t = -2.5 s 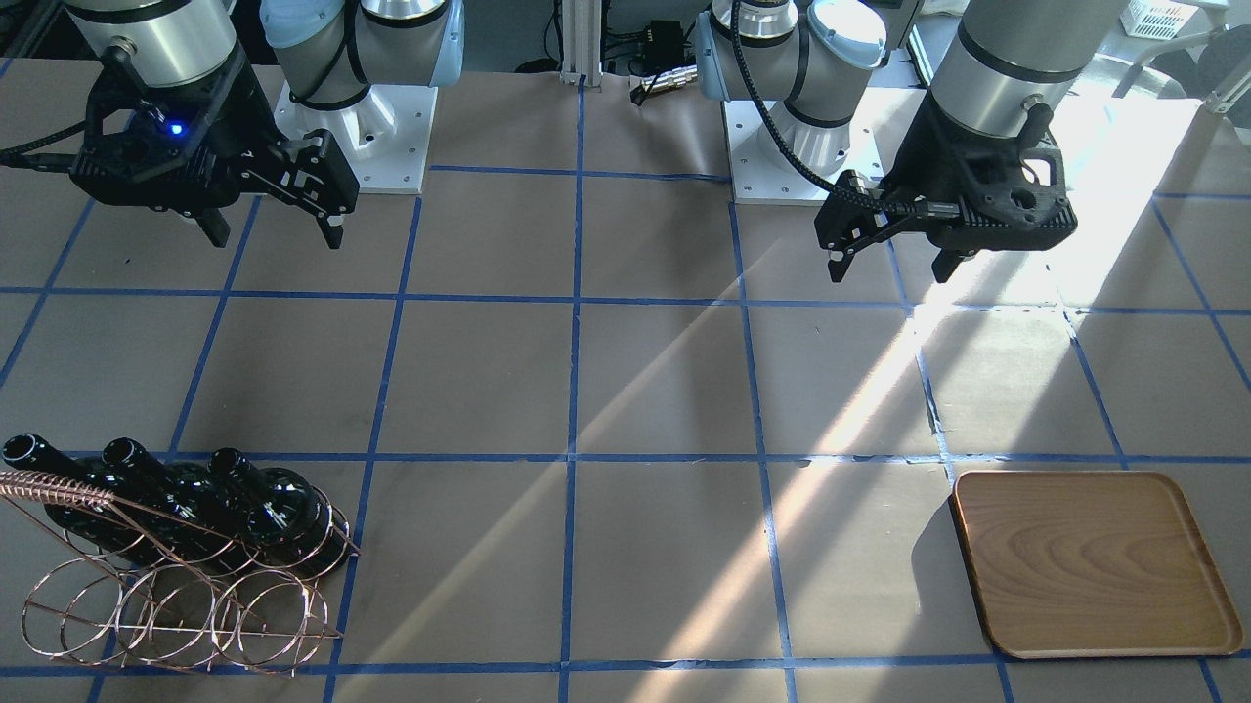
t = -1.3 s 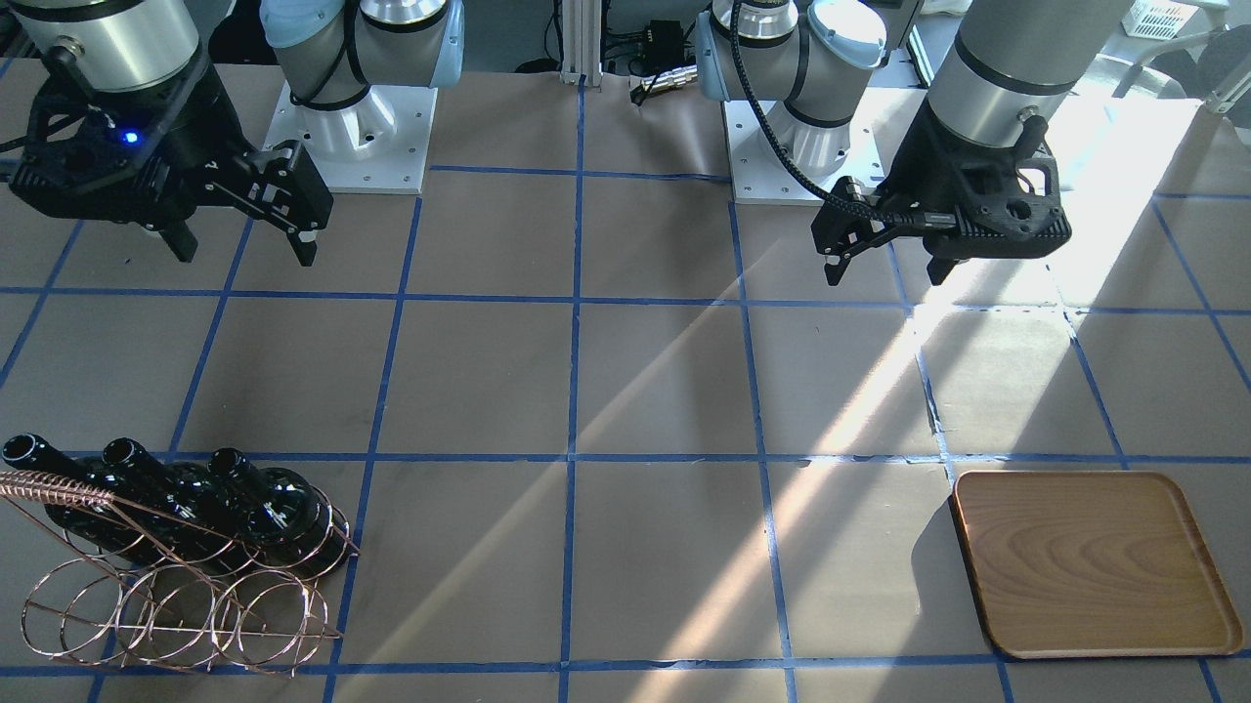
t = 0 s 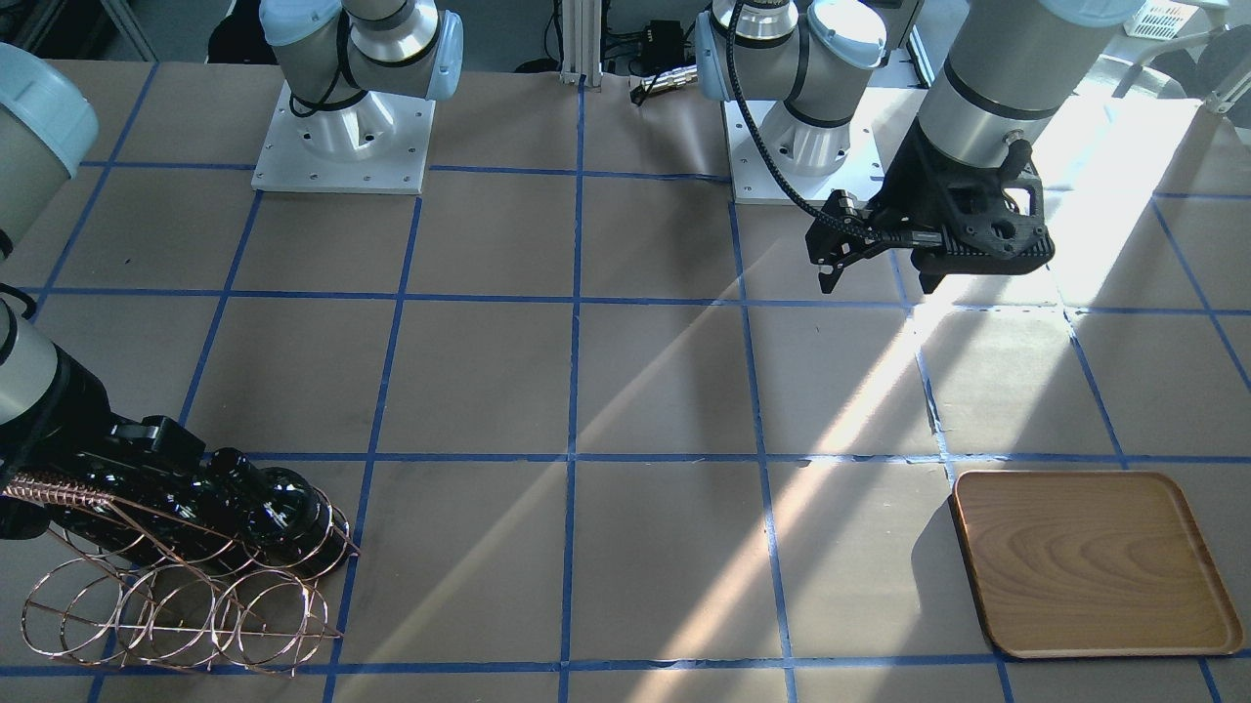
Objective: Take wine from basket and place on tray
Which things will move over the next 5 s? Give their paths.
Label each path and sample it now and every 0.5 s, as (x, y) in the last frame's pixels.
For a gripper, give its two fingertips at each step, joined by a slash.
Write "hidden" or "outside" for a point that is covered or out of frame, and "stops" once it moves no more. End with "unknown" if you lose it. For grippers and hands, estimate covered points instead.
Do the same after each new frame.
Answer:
dark wine bottle: (182, 500) (182, 500) (182, 500) (201, 475) (240, 424) (306, 397) (448, 410) (588, 421) (633, 394) (668, 379) (683, 386)
robot's left gripper: (921, 287)/(828, 287) (921, 287)/(829, 287) (922, 287)/(829, 287) (922, 288)/(829, 288) (922, 289)/(830, 289) (926, 267)/(833, 267) (924, 242)/(831, 241) (920, 244)/(828, 243) (928, 246)/(835, 246) (954, 251)/(861, 251) (957, 252)/(864, 251)
robot's right gripper: (186, 476)/(84, 465) (177, 472)/(106, 464) (154, 468)/(118, 464) (94, 408)/(52, 403) (120, 317)/(79, 312) (276, 340)/(240, 336) (458, 374)/(426, 367) (596, 375)/(566, 365) (663, 337)/(634, 329) (692, 326)/(663, 318) (703, 337)/(675, 328)

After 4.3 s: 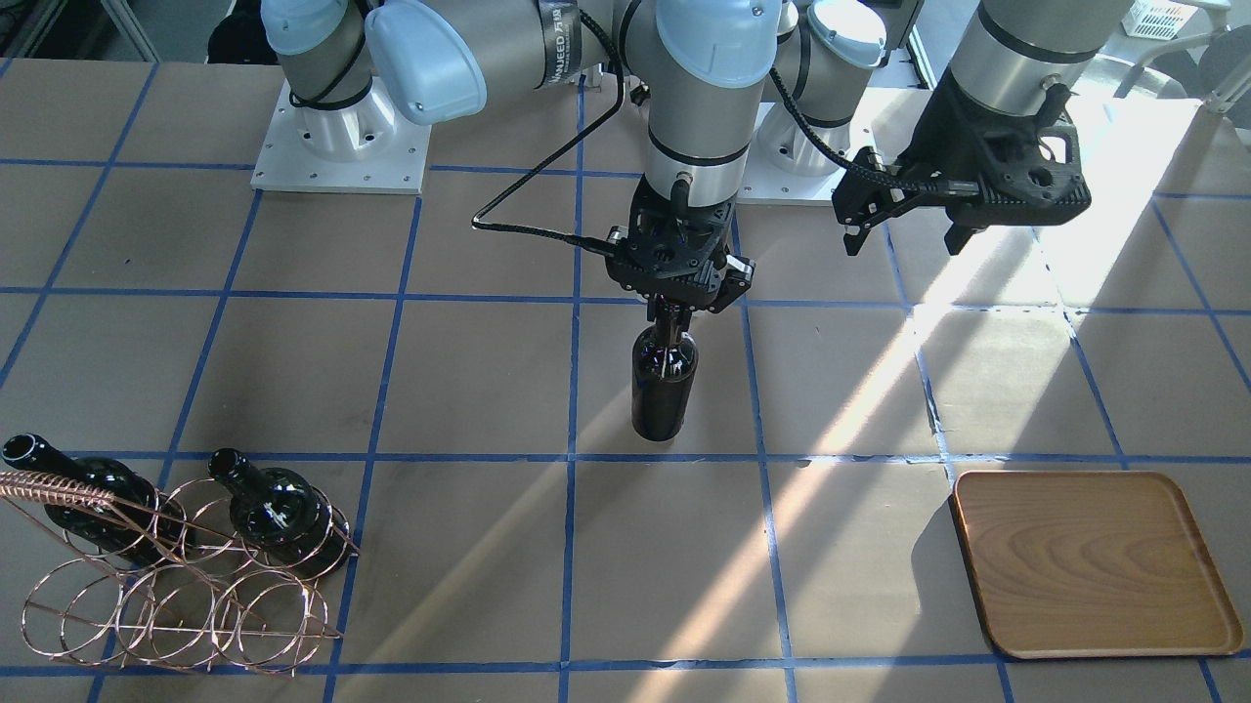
dark wine bottle: (663, 377) (678, 384) (685, 387) stops
robot's left gripper: (946, 249)/(853, 250) (956, 252)/(863, 251) (959, 252)/(866, 251) (963, 252)/(871, 252) (965, 254)/(873, 254) (964, 251)/(871, 251) (920, 277)/(824, 274) (800, 318)/(707, 313) (738, 338)/(652, 329) (731, 346)/(656, 336) (718, 346)/(674, 341)
robot's right gripper: (683, 326)/(654, 318) (702, 334)/(673, 325) (704, 341)/(676, 332) (706, 342)/(674, 332) (730, 320)/(647, 297) (622, 274)/(530, 251) (449, 258)/(350, 244) (391, 246)/(292, 236) stops

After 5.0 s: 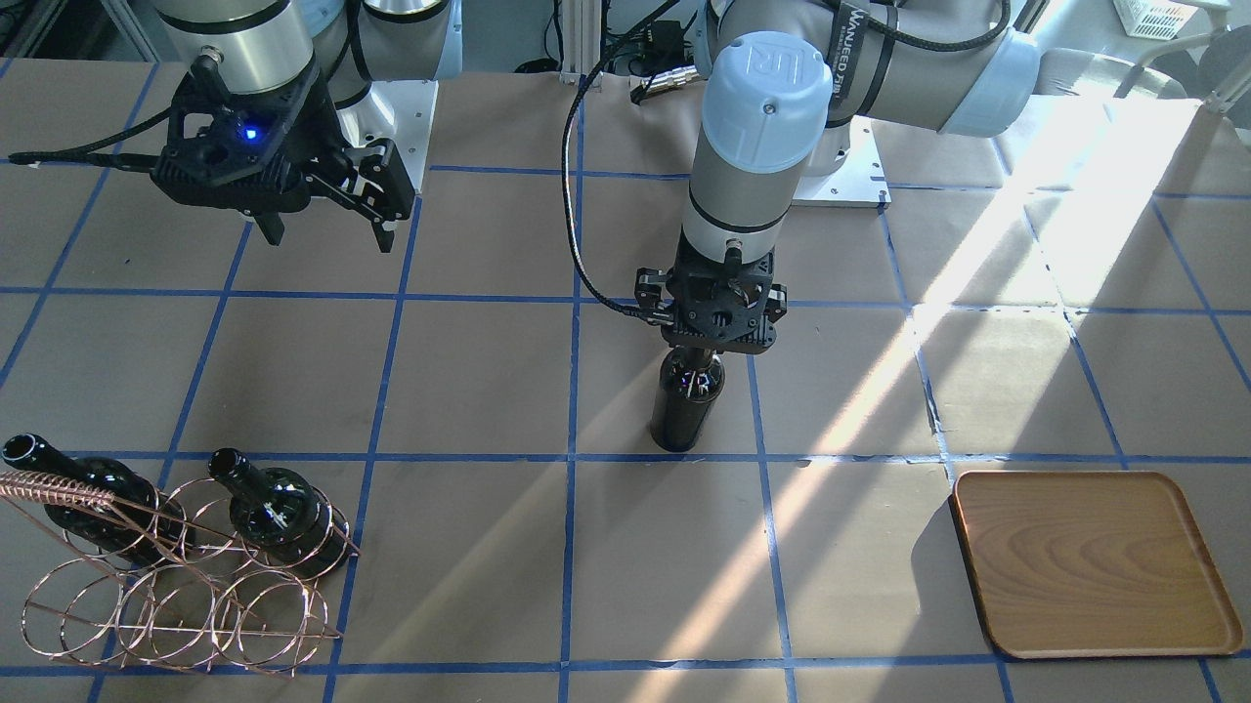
dark wine bottle: (688, 389) (728, 401) (767, 413) (807, 425) (964, 455) (1096, 486) (1126, 515) (1147, 536) stops
robot's left gripper: (718, 346)/(674, 341) (713, 345)/(678, 341) (723, 346)/(693, 343) (836, 368)/(801, 365) (1056, 403)/(1020, 400) (1203, 440)/(1169, 435) (1247, 490)/(1212, 484) (1240, 497)/(1206, 491) (1241, 500)/(1208, 494) (1240, 501)/(1204, 495) outside/(1192, 475)

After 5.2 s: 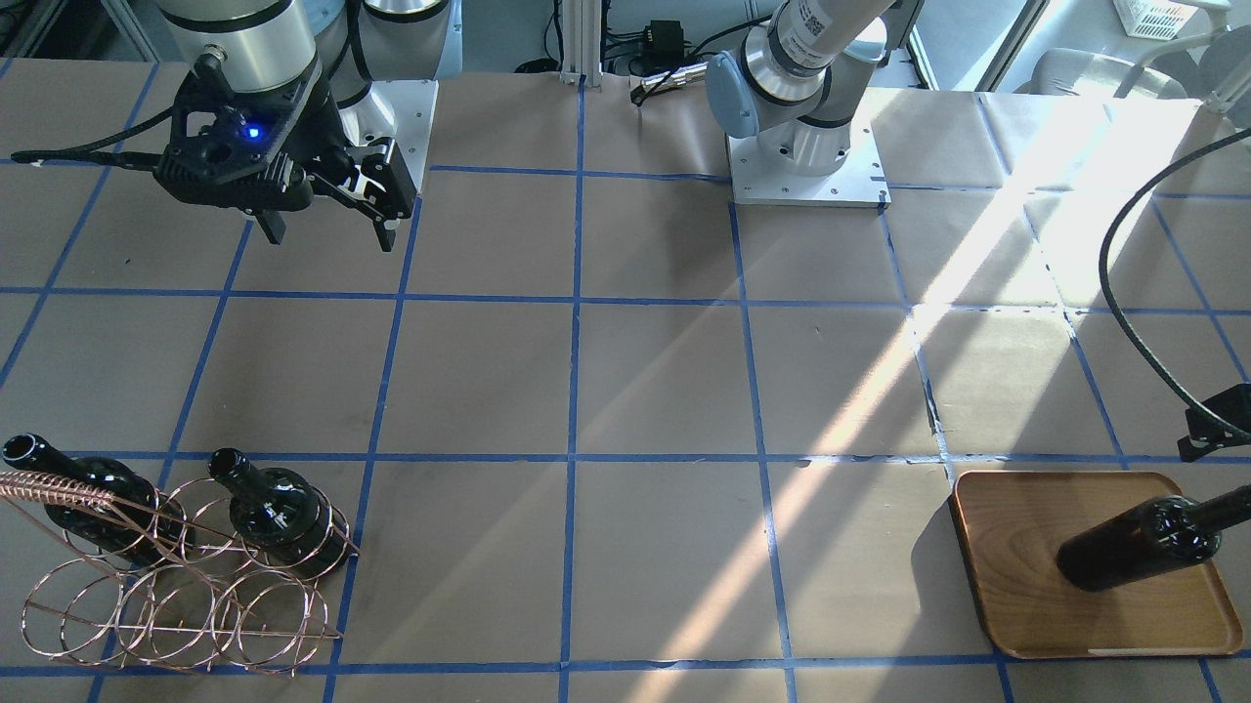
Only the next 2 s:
robot's left gripper: outside/(1190, 454) (1224, 372)/(1130, 368) (1044, 320)/(943, 320) (904, 288)/(802, 284) (885, 280)/(784, 275)

